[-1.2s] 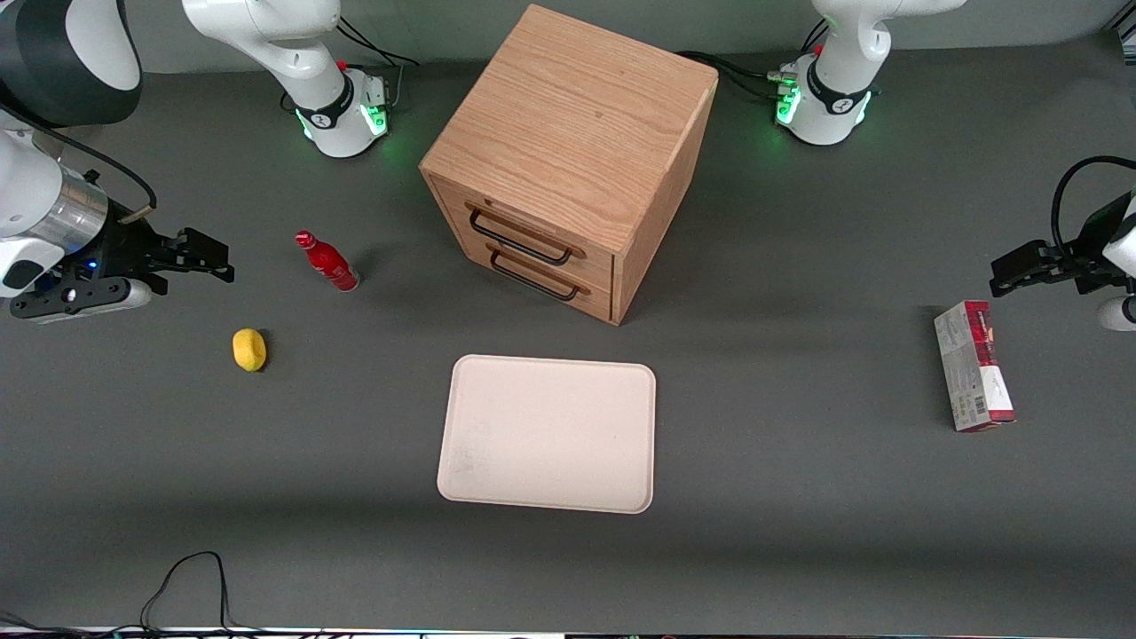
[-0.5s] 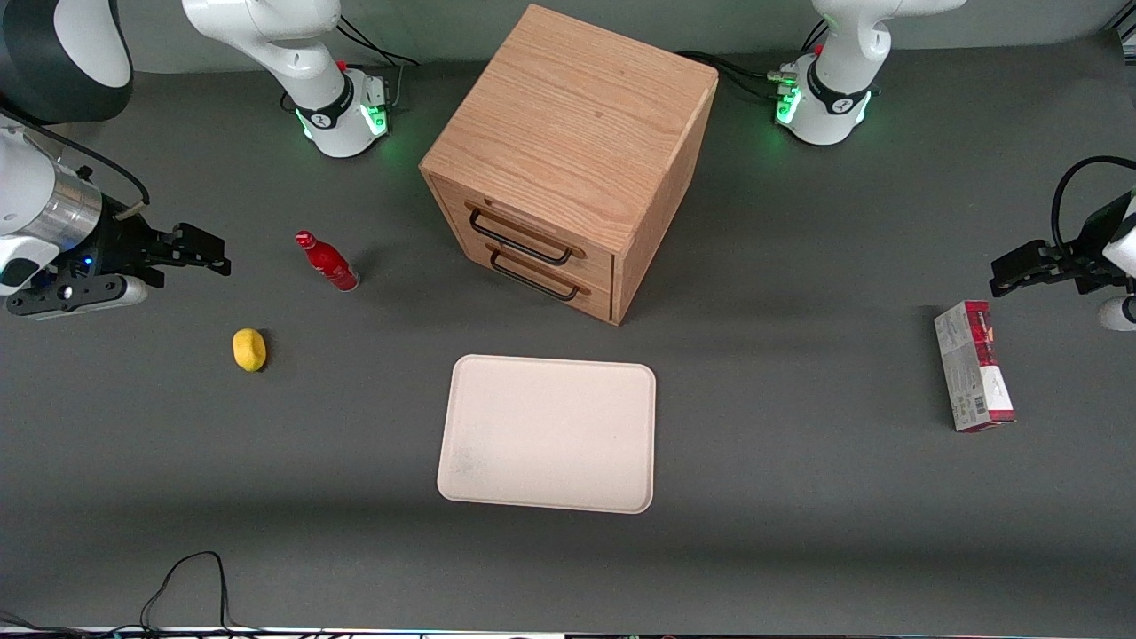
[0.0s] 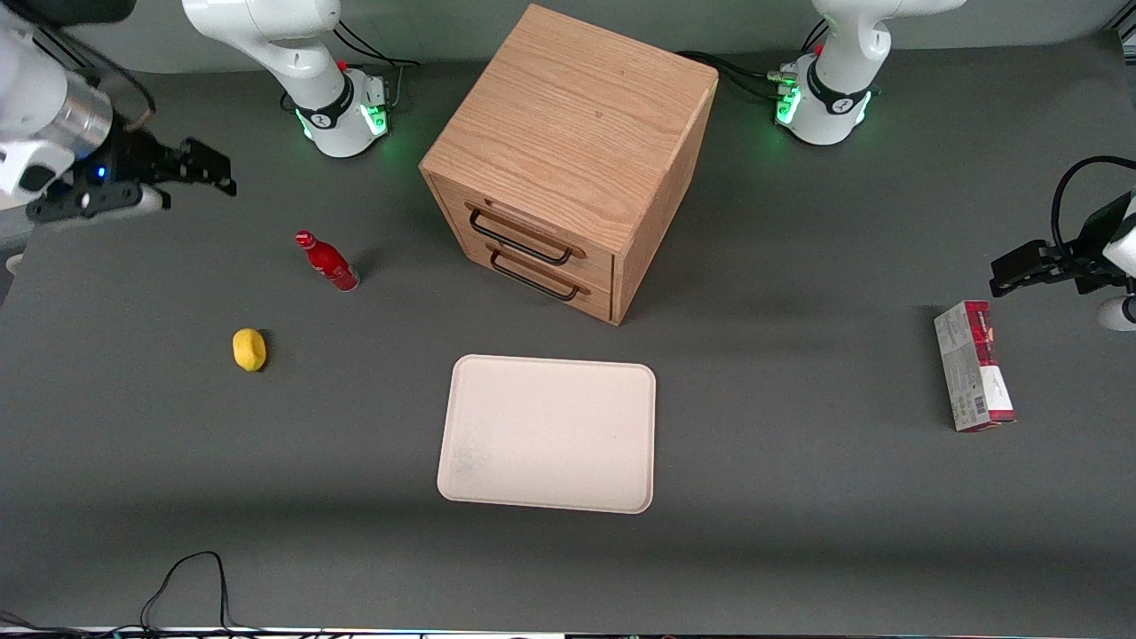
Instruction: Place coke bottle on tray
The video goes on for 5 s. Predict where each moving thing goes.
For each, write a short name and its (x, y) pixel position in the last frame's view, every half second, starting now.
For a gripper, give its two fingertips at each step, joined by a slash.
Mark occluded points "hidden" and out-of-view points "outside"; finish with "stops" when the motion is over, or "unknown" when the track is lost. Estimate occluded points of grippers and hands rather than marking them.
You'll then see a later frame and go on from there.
red coke bottle: (328, 263) (328, 263) (328, 263) (328, 263) (328, 263) (328, 263) (314, 262) (277, 262) (243, 267) (265, 313) (355, 386)
gripper: (173, 204)/(233, 192) (183, 176)/(242, 164) (218, 222)/(272, 213) (266, 252)/(314, 244) (280, 251)/(327, 243) (288, 252)/(325, 245) (301, 252)/(316, 249) (273, 251)/(289, 248) (192, 260)/(213, 256) (191, 295)/(213, 294) (341, 399)/(361, 404)

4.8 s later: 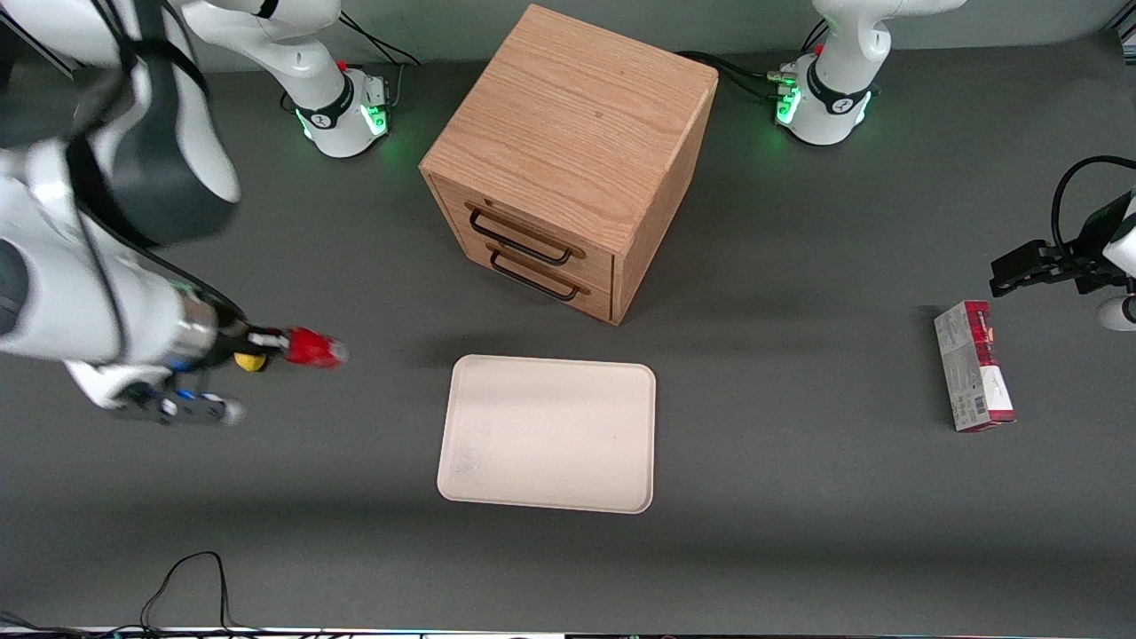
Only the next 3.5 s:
red coke bottle: (311, 348) (419, 441) (446, 457) stops
gripper: (273, 351)/(294, 353) (391, 439)/(409, 446) (425, 456)/(441, 462) (421, 455)/(446, 465) (405, 448)/(455, 468) (364, 430)/(419, 444) (250, 342)/(311, 340) (187, 267)/(251, 258)

